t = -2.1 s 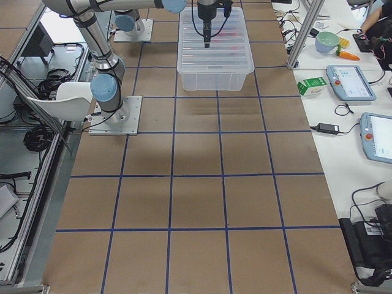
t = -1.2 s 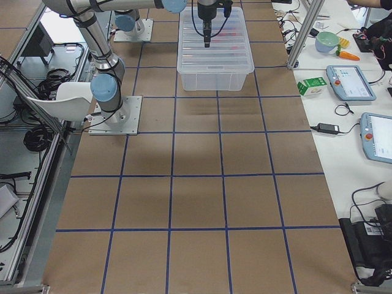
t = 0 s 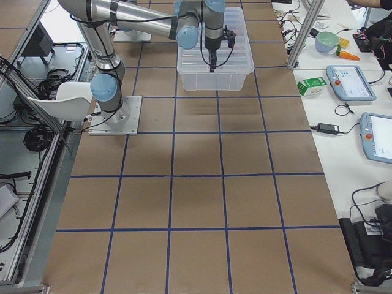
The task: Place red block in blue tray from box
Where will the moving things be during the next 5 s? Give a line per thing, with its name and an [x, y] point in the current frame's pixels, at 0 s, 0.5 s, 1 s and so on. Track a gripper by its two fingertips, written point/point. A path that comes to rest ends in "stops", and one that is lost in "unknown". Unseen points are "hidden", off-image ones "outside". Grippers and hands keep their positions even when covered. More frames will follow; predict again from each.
clear plastic box lid: [215, 39] [215, 39] [215, 43] [215, 47] [215, 51] [215, 55] [215, 60] [215, 64] stops
robot's left gripper: outside outside outside outside outside outside outside/[214, 1] [214, 5]/[215, 13] [213, 17]/[214, 24] [213, 26]/[214, 32] [212, 32]/[213, 38]
robot's right gripper: [211, 59]/[212, 72] [216, 67]/[218, 79] [217, 70]/[219, 82] [218, 77]/[221, 90] [219, 85]/[223, 98] [218, 90]/[223, 104] [217, 96]/[223, 110] [216, 101]/[222, 116] [215, 105]/[221, 119] [215, 104]/[221, 119] [216, 98]/[222, 113]

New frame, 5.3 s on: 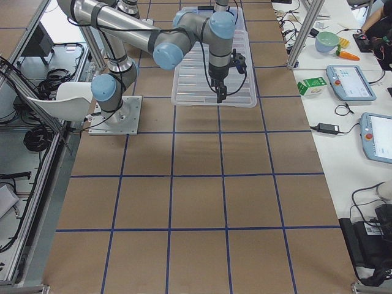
robot's left gripper: [211, 34]/[213, 40] [211, 37]/[213, 43] [213, 38]/[213, 41] [215, 30]/[216, 33] [216, 10]/[216, 13] outside outside [215, 4]/[216, 6] [212, 14]/[213, 16] [211, 15]/[212, 18] [212, 10]/[213, 16]
robot's right gripper: [214, 88]/[220, 103] [205, 66]/[208, 82] [204, 59]/[205, 75] [210, 46]/[209, 60] [220, 37]/[218, 50] [221, 36]/[219, 49] [221, 37]/[219, 49] [221, 37]/[219, 49] [221, 37]/[219, 49] [221, 37]/[219, 50] [222, 40]/[222, 53]

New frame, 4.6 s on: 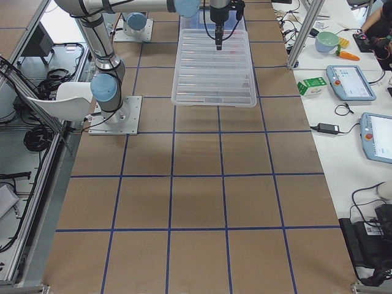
clear plastic box lid: [214, 67] [214, 67] [214, 67] [214, 67] [214, 67] [215, 64] [215, 59] [216, 54] [215, 48] [215, 41] [215, 40]
robot's left gripper: [211, 15]/[212, 19] [213, 9]/[214, 14] outside outside outside outside stops
robot's right gripper: [221, 37]/[219, 50] [222, 42]/[223, 55] [221, 69]/[224, 83] [216, 99]/[219, 114] [211, 108]/[214, 123] [209, 108]/[211, 123] [213, 100]/[213, 116] [214, 91]/[215, 106] [215, 82]/[215, 96] [214, 76]/[215, 89] [214, 73]/[215, 86]

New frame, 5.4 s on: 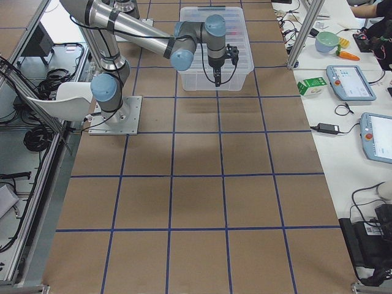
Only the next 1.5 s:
robot's right gripper: [217, 72]/[218, 85] [223, 67]/[225, 80] [217, 49]/[218, 62] [213, 39]/[212, 53]

